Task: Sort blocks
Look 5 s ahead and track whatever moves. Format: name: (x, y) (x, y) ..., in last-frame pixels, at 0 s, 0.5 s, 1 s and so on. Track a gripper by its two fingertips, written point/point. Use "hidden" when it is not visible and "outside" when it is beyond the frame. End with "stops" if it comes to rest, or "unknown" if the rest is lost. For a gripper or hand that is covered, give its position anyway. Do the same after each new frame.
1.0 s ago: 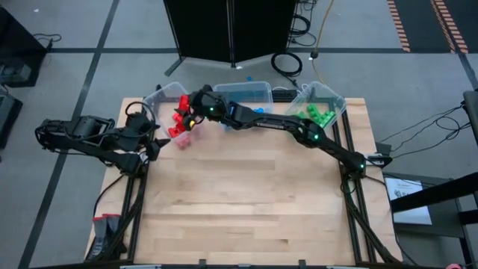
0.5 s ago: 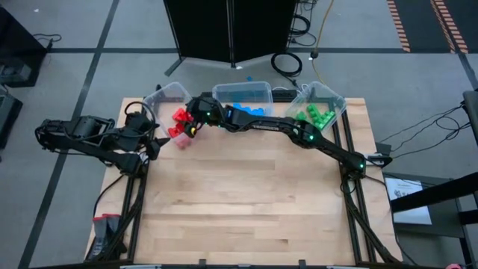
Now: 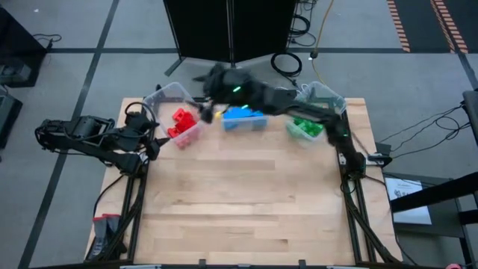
robot's left gripper: (160, 125)/(170, 138) (164, 120)/(174, 132) (172, 121)/(177, 137) (152, 122)/(148, 142) (161, 142)/(155, 159) (167, 159)/(156, 176) (179, 158)/(173, 174) (188, 159)/(184, 175) stops
robot's right gripper: (185, 102)/(192, 81) (275, 103)/(278, 78) (356, 139)/(347, 112) (359, 149)/(352, 126) (337, 156)/(330, 135) (320, 166)/(311, 147) (311, 174)/(303, 156) (307, 183)/(299, 165) (304, 180)/(298, 162) stops

